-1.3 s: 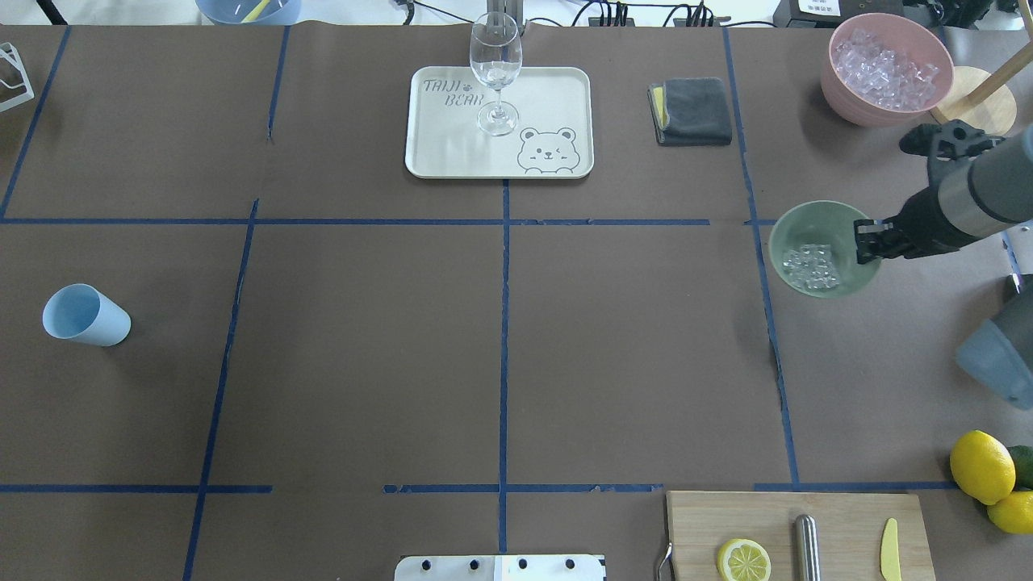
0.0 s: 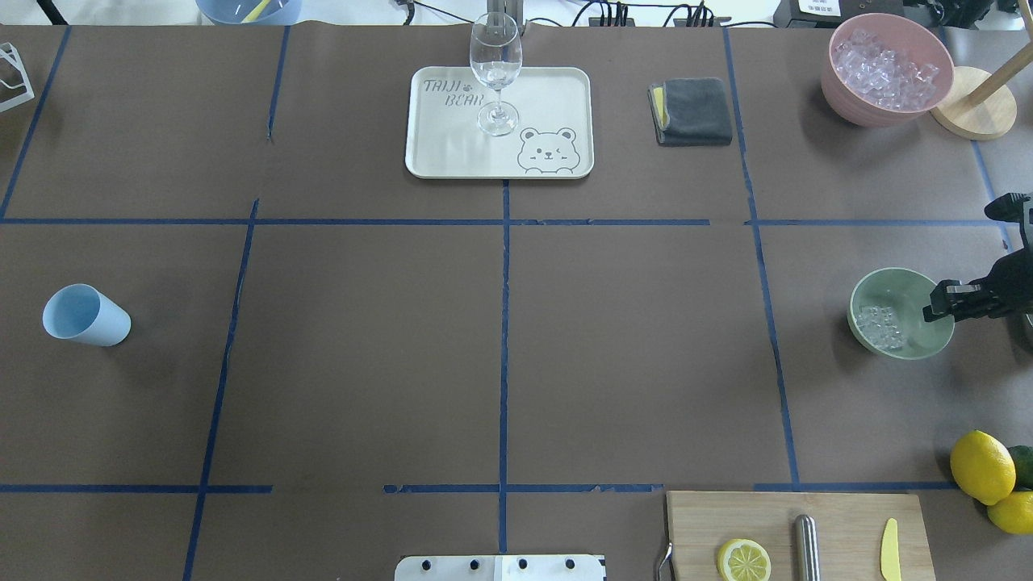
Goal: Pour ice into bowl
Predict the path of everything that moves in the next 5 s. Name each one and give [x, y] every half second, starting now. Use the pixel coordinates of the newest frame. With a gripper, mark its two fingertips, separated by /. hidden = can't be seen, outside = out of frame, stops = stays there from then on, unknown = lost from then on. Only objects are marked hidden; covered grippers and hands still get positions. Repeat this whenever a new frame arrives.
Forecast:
robot's right gripper: [926, 315]/[942, 316] [948, 295]/[1006, 296] outside outside outside outside outside outside outside stops

